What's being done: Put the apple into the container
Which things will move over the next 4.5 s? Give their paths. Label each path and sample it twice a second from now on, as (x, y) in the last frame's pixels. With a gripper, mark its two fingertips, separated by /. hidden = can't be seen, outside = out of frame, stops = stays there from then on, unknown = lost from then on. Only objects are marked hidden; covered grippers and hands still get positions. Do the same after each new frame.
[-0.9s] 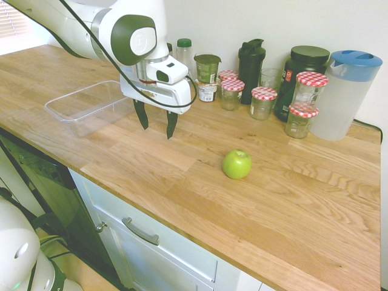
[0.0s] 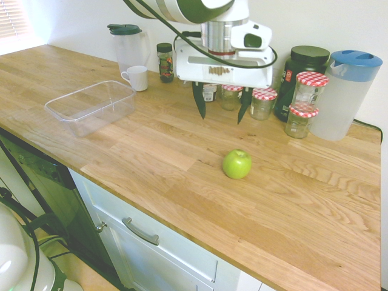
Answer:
green apple: (237, 164) (237, 164) (237, 164) (213, 135) (189, 106) (165, 84) (140, 93) (114, 101) stops
gripper: (238, 118)/(205, 114) (255, 152)/(221, 147) (257, 167)/(225, 163) (256, 168)/(224, 164) (249, 157)/(223, 152) (161, 83)/(140, 81) (101, 81)/(83, 78) (122, 106)/(106, 102) (124, 106)/(109, 102) (119, 97)/(100, 94)

